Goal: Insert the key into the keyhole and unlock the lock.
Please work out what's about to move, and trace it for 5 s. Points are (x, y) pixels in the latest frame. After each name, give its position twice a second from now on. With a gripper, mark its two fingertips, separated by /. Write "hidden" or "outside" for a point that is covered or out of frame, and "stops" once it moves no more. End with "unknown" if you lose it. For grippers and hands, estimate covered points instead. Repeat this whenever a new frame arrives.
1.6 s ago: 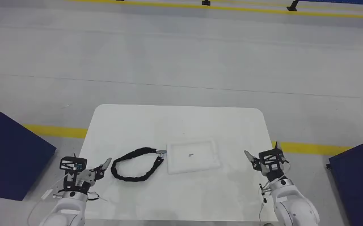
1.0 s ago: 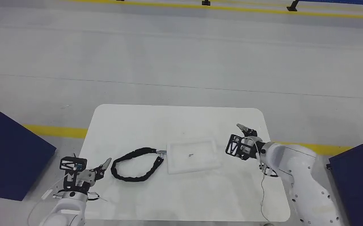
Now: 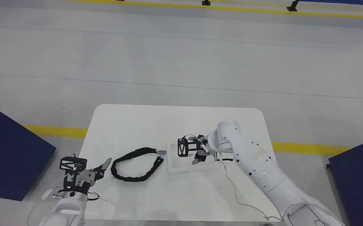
small silver key: (191, 155) (191, 155) (191, 155) (193, 151) (196, 148) (211, 152) (229, 161) stops
robot's left gripper: (76, 153)/(113, 158) (76, 153)/(113, 158) (76, 153)/(113, 158) (76, 153)/(113, 158) (76, 153)/(113, 158) (76, 153)/(113, 158) (76, 153)/(113, 158) (76, 149)/(113, 155) (115, 119)/(136, 145) (137, 132)/(146, 157) (141, 140)/(147, 155)
robot's right gripper: (194, 166)/(192, 138) (191, 159)/(191, 148) (190, 157)/(190, 151) (189, 154)/(189, 154) (190, 145)/(190, 145) (215, 153)/(215, 153) (235, 160)/(235, 160) stops

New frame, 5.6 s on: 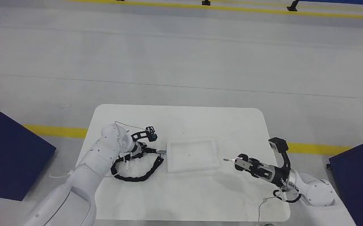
black sleeved chain lock: (138, 164) (138, 161) (138, 157) (141, 151) (143, 145) (147, 149) (149, 147) (144, 154) (143, 162) (141, 165) (146, 166)
robot's left gripper: (144, 148)/(147, 154) (145, 148)/(146, 150) (145, 136)/(146, 138) (144, 128)/(145, 130) (141, 128)/(142, 129) (146, 132)/(146, 132) (145, 132)/(146, 133) (137, 140)/(139, 140) (132, 148)/(134, 149) (127, 147)/(129, 147) (134, 152)/(136, 152)

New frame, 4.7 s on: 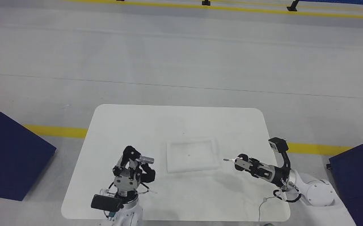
black sleeved chain lock: (140, 165) (150, 167) (150, 169) (153, 172) (153, 173) stops
small silver key: (230, 160) (230, 160) (225, 164) (212, 171) (200, 168) (197, 168) (191, 170) (185, 172) (179, 174) (174, 174) (173, 174)
robot's left gripper: (128, 150)/(130, 151) (136, 152)/(137, 152) (139, 155)/(140, 155) (141, 155)/(142, 155) (140, 157)/(141, 157) (140, 157)/(141, 157) (139, 160)/(140, 160) stops
robot's right gripper: (235, 160)/(235, 160) (235, 160)/(235, 160) (235, 160)/(235, 160) (217, 171)/(217, 170) (204, 169)/(204, 169) (202, 169)/(202, 168) (193, 170)/(193, 170) (192, 173)/(192, 172) (184, 176)/(184, 176) (179, 176)/(179, 176) (178, 175)/(178, 175)

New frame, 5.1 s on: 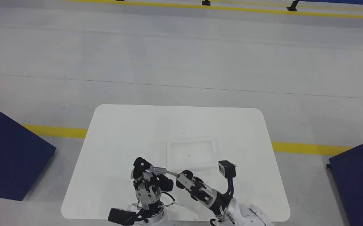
robot's right gripper: (178, 175)/(178, 175) (178, 175)/(178, 175) (177, 176)/(177, 176) (175, 177)/(175, 177) (173, 178)/(173, 177) (170, 176)/(170, 176) (168, 175)/(168, 175) (175, 181)/(172, 170) (176, 177)/(176, 176) (170, 176)/(170, 176) (172, 175)/(172, 175)

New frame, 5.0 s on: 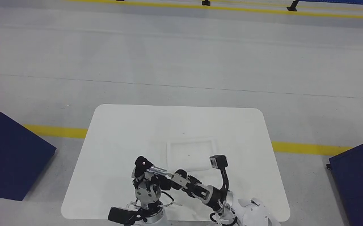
black sleeved chain lock: (153, 174) (153, 175) (154, 175) (154, 175) (154, 175) (155, 175) (162, 182) (160, 183) (146, 169) (132, 156) (124, 145)
small silver key: (168, 175) (170, 175) (170, 172) (171, 173) (171, 174) (172, 175) (173, 174) (174, 173) (160, 155) (146, 136) (144, 126)
robot's left gripper: (142, 161)/(143, 161) (142, 161)/(143, 161) (142, 161)/(144, 161) (143, 161)/(144, 161) (143, 161)/(144, 161) (144, 161)/(145, 161) (144, 161)/(145, 162) (142, 161)/(143, 161) (139, 159)/(140, 159) (108, 133)/(110, 133) (108, 106)/(110, 106)
robot's right gripper: (172, 175)/(172, 175) (173, 175)/(173, 175) (175, 171)/(175, 171) (176, 172)/(176, 172) (176, 172)/(176, 173) (177, 173)/(177, 173) (178, 172)/(177, 172) (196, 153)/(182, 183) (209, 165)/(196, 176) stops

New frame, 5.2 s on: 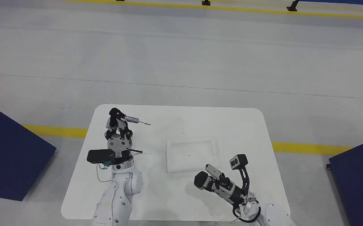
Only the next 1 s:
black sleeved chain lock: (122, 141) (129, 144) (137, 146)
small silver key: (144, 123) (145, 130) (146, 137)
robot's left gripper: (115, 112)/(117, 112) (132, 122)/(133, 122) (134, 131)/(135, 131)

